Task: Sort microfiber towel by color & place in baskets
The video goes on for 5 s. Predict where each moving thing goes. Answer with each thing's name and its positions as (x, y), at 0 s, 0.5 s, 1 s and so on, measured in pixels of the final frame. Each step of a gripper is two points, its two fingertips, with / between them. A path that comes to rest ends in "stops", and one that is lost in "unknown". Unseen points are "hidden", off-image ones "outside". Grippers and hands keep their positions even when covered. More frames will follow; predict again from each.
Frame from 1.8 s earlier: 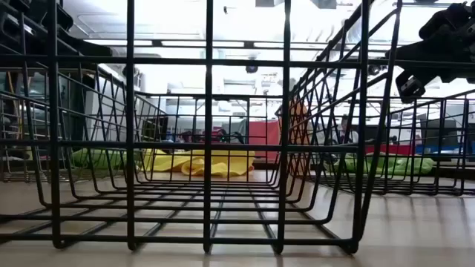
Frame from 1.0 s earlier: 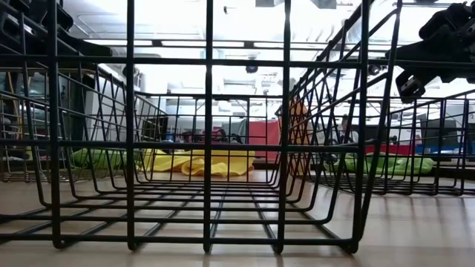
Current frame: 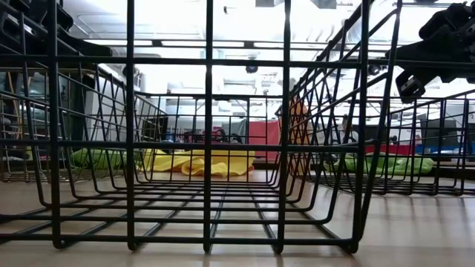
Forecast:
green microfiber towel: (382, 165) (382, 165) (382, 165) (382, 165) (382, 165) (382, 165) (382, 165) (382, 165) (383, 165) (367, 144) (367, 80)
robot's right gripper: (386, 56)/(386, 56) (386, 56)/(386, 56) (386, 56)/(386, 56) (392, 24)/(392, 24) (380, 32)/(380, 32) (351, 98)/(351, 98) (357, 139)/(358, 139) (350, 156)/(369, 156) (348, 170)/(364, 169) (352, 136)/(353, 136) outside

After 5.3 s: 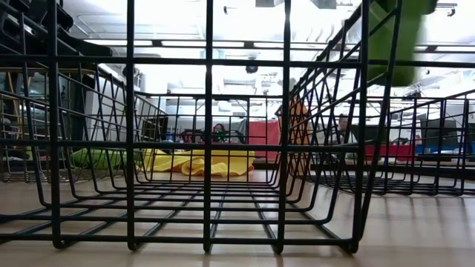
green microfiber towel: (393, 36) (393, 76) (380, 121) (367, 149) stops
robot's left gripper: (114, 37)/(114, 37) (114, 38)/(114, 37) (114, 37)/(114, 37) (114, 37)/(114, 37) (124, 44)/(124, 44) outside (144, 14)/(144, 14) (135, 88)/(135, 88) (122, 121)/(123, 121) (116, 132)/(127, 131) (110, 143)/(125, 144)
robot's right gripper: outside (359, 17)/(359, 17) (340, 36)/(342, 47) (322, 11)/(324, 42) outside/(272, 8) outside/(273, 9) outside/(277, 21) (271, 12)/(278, 32) (273, 27)/(282, 45) (273, 32)/(282, 49) (273, 32)/(282, 49)

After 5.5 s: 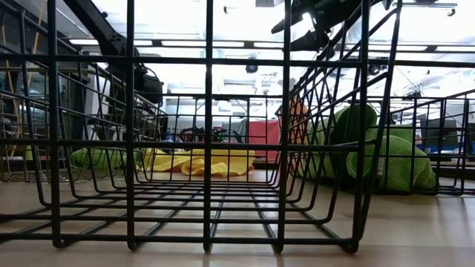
green microfiber towel: (108, 159) (114, 149) (124, 132) (175, 69) (265, 26) (297, 56) (328, 87) (348, 106) stops
robot's left gripper: (111, 144)/(126, 145) (120, 145)/(120, 145) (141, 95)/(141, 95) (184, 5)/(184, 5) outside outside (346, 10)/outside (307, 29)/(311, 10) outside outside outside
robot's right gripper: (273, 32)/(282, 49) (273, 31)/(282, 49) (270, 23)/(279, 42) outside outside outside outside outside outside outside outside

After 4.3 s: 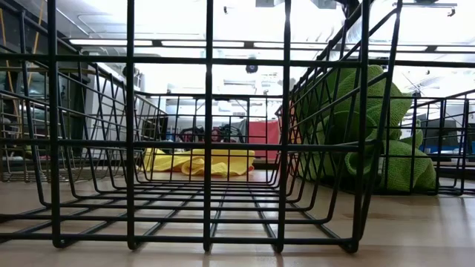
green microfiber towel: (350, 107) (350, 107) (350, 107) (350, 107) (350, 107) (350, 107) (356, 116) (361, 125) (366, 132) stops
green microfiber towel: hidden hidden hidden hidden hidden (335, 26) (357, 53) (378, 80) (396, 102) stops
robot's left gripper: outside outside outside outside outside outside (371, 77)/(371, 77) (346, 62)/(353, 49) outside outside outside

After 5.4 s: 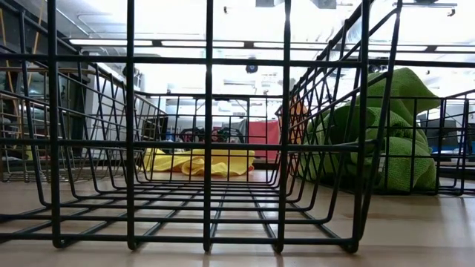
yellow microfiber towel: hidden hidden hidden (380, 7) (187, 41) (186, 98) (186, 145) (186, 145) (186, 145) (189, 145) (191, 145)
yellow microfiber towel: (197, 162) (197, 162) (197, 162) (197, 162) (197, 162) hidden hidden hidden hidden hidden (209, 96)
robot's left gripper: outside outside outside outside outside outside outside (211, 83)/(215, 78) (217, 126)/(211, 129) (217, 139)/(213, 144) (210, 94)/(210, 94)
robot's right gripper: outside outside outside outside outside (221, 4)/(222, 12) outside/(270, 16) (319, 8)/(322, 23) (331, 40)/(335, 55) (329, 43)/(333, 58) (328, 42)/(331, 56)

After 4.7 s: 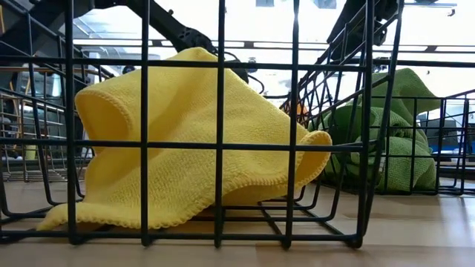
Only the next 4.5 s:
yellow microfiber towel: (191, 145) (191, 145) (191, 145) (192, 147) (194, 158) (191, 172) (189, 182) stops
yellow microfiber towel: hidden (209, 96) (199, 45) hidden (217, 44) (192, 65) (165, 102) (161, 97) (140, 102) (120, 106)
robot's left gripper: (214, 140)/(213, 141) (204, 34)/(204, 34) outside outside outside outside outside outside (156, 2)/outside (70, 28)/(42, 7)
robot's right gripper: (329, 43)/(333, 57) (319, 29)/(323, 42) outside outside outside outside outside outside outside outside

